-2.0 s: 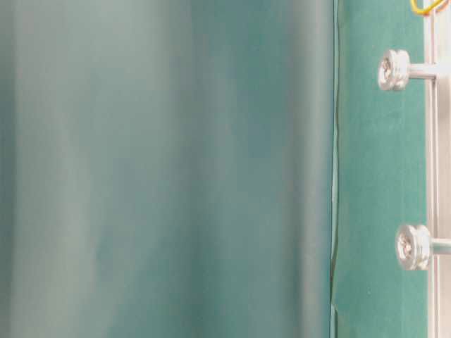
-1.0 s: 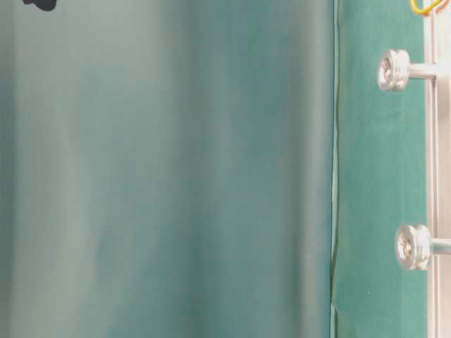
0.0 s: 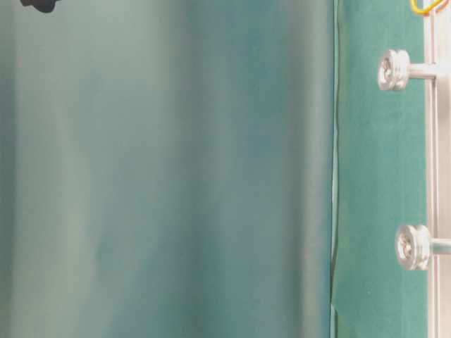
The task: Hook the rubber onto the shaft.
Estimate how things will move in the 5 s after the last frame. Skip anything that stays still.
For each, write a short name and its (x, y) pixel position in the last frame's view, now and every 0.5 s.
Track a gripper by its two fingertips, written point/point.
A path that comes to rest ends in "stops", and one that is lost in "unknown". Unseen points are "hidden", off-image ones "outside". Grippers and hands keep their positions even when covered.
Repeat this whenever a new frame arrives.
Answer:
orange rubber band: (427, 4) (427, 4) (427, 4) (427, 4) (427, 4) (427, 4) (429, 8) (430, 9) (414, 11) (376, 11) (338, 10)

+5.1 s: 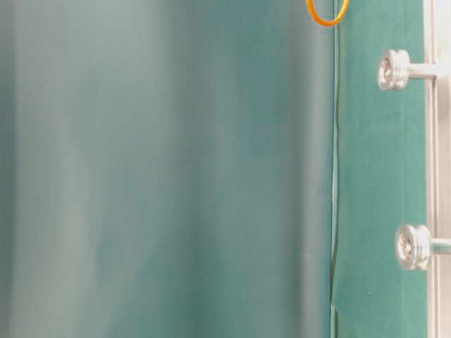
orange rubber band: (328, 10) (326, 14) (322, 19) (318, 31) (314, 46) (314, 50) (320, 58) (336, 60) (341, 60) (346, 59) (353, 58)
robot's right gripper: outside outside outside outside outside outside (289, 1)/(286, 6) (314, 3)/(311, 8) (314, 3)/(311, 8) outside/(313, 4) outside

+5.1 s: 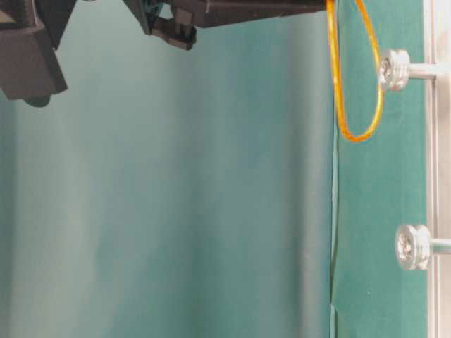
orange rubber band: (355, 58) (368, 56) (374, 47) (380, 43) (385, 46) (397, 68) (398, 99) (388, 123) (385, 138) (383, 139) (378, 147)
robot's right gripper: outside outside outside outside outside (411, 44)/(408, 45) (392, 125)/(391, 122) (375, 182)/(376, 176) (372, 212)/(373, 205) (367, 214)/(368, 207) (360, 241)/(362, 233)

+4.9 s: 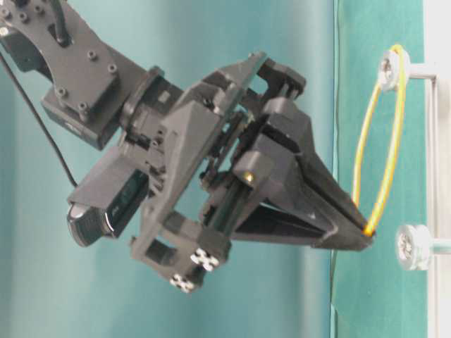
orange rubber band: (378, 144) (377, 155) (378, 156) (388, 161) (397, 162) (398, 167) (408, 170) (409, 170) (412, 169) (419, 164) (419, 160)
robot's right gripper: (358, 233)/(360, 226) (352, 262)/(354, 254) (358, 262)/(360, 255) (378, 273)/(380, 266) (392, 273)/(394, 266) (401, 287)/(404, 280) (418, 292)/(421, 284) (425, 288)/(427, 281) (434, 286)/(436, 278) outside (446, 215)/(448, 208)

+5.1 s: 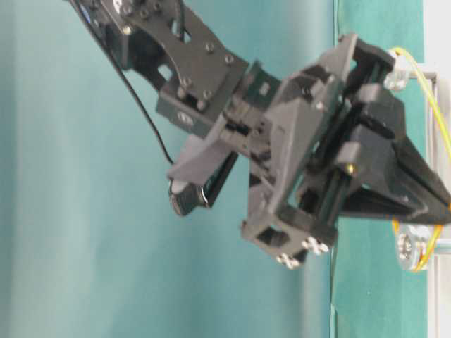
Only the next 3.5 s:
orange rubber band: (419, 160) (416, 160) (416, 160) (415, 160) (411, 159) (407, 159) stops
robot's right gripper: (439, 205)/(441, 198) (431, 183)/(432, 176) (431, 183)/(432, 176) (426, 209)/(435, 152) (423, 224)/(435, 141) (356, 226)/(377, 146) (232, 209)/(269, 137) (205, 199)/(245, 130)

